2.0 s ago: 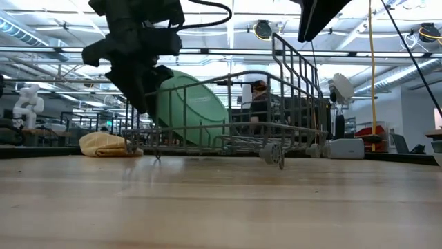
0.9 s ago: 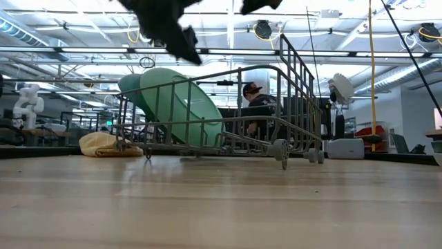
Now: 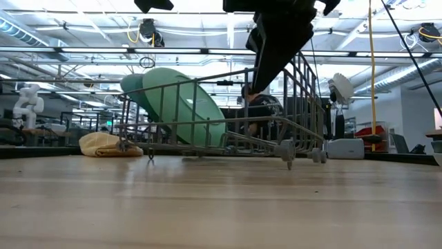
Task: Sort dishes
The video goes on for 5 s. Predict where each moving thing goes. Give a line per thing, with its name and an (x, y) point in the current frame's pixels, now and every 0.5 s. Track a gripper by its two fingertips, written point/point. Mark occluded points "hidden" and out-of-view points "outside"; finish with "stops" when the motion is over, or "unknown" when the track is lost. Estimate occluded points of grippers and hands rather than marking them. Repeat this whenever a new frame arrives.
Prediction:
gray wire dish rack: (224, 114) (235, 112) (242, 111) (239, 111) (238, 111) (220, 109) (199, 106) (196, 106) (204, 108) stops
light green plate: (184, 108) (190, 106) (188, 102) (187, 102) (186, 102) (165, 94) (139, 85) (135, 83) (143, 87) stops
dark green plate: hidden hidden (176, 103) (175, 103) (174, 103) (150, 94) (122, 84) (117, 83) (127, 87) stops
sea green plate: (163, 109) (165, 105) (158, 101) (157, 101) (156, 101) (123, 88) (84, 74) (81, 73) (97, 81) stops
robot's left gripper: (173, 9)/outside (170, 12)/(163, 1) (170, 12)/(164, 0) (178, 2)/outside (178, 2)/outside (177, 2)/outside (177, 2)/outside (177, 2)/outside (177, 2)/outside (177, 3)/outside outside
robot's right gripper: (260, 91)/(258, 93) (312, 92)/(306, 93) (363, 95)/(344, 96) (311, 73)/(295, 74) (222, 50)/(225, 59) (225, 86)/(226, 92) (231, 91)/(231, 91) (233, 90)/(232, 90) (230, 85)/(230, 85) (227, 81)/(226, 87) outside/(238, 9)

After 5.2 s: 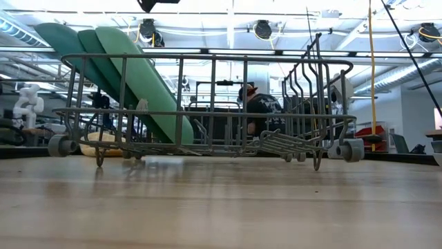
dark teal plate: (440, 147) (440, 147) (440, 147) (437, 148) (434, 149) (427, 104) (418, 47) (387, 1) (330, 0) (298, 0) (286, 0)
robot's left gripper: (180, 1)/outside (181, 6)/outside (187, 4)/outside (198, 15)/(193, 3) (199, 20)/(195, 8) (199, 20)/(195, 8) (199, 20)/(195, 8) (209, 2)/outside outside outside outside
robot's right gripper: outside (439, 13)/(417, 37) outside outside outside outside (407, 42)/(407, 42) outside outside outside outside

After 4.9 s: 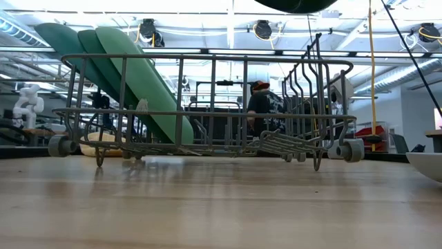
light green plate: (144, 87) (144, 87) (144, 87) (143, 87) (141, 88) (141, 88) (138, 88) (136, 88) (135, 88) (137, 89) (140, 89)
dark teal plate: (296, 0) (249, 0) (242, 3) (231, 19) (212, 51) (204, 77) (207, 84) (209, 90) (211, 95) stops
robot's left gripper: outside outside outside outside (215, 16)/(217, 13) (207, 36)/(209, 33) (213, 51)/(216, 47) (212, 49)/(218, 43) (198, 39)/(208, 26) (215, 6)/outside (218, 19)/(218, 18)

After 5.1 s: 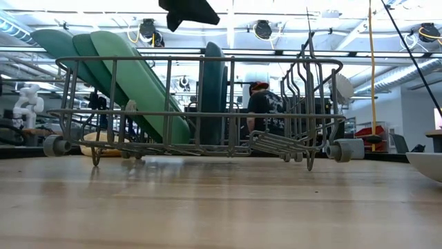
dark teal plate: (213, 95) (208, 96) (186, 107) stops
white plate: (435, 166) (435, 166) (435, 166) (435, 166) (435, 165) (433, 160) (430, 154) (408, 69) (327, 6) (271, 0) (251, 0)
robot's left gripper: (219, 22)/(219, 22) (208, 52)/(208, 52) (177, 45)/(177, 45) outside outside outside outside outside outside outside outside

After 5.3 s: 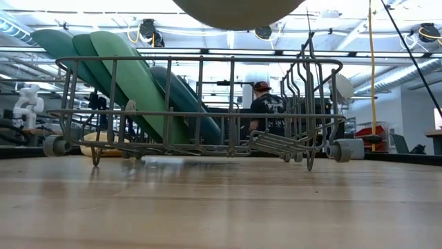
white plate: (238, 0) (234, 11) (238, 31) (236, 50) (230, 57) (224, 65) (223, 73) (225, 81) (227, 89) (226, 91) (225, 93)
robot's left gripper: outside outside outside (234, 17)/(235, 14) (228, 26)/(230, 24) (226, 23)/(227, 21) (231, 30)/(233, 28) (236, 37)/(238, 35) (232, 42)/(235, 38) (232, 42)/(237, 36) (227, 50)/(242, 29)

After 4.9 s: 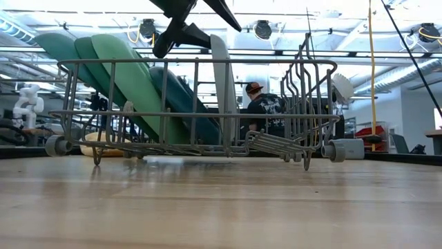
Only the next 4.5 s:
white plate: (225, 93) (223, 97) (222, 98) (222, 98) (215, 102) (203, 107) stops
robot's left gripper: (227, 49)/(242, 29) (223, 54)/(241, 31) (211, 50)/(229, 29) (195, 41)/(207, 34) (224, 18)/(234, 15) (185, 54)/(187, 66) outside outside outside outside

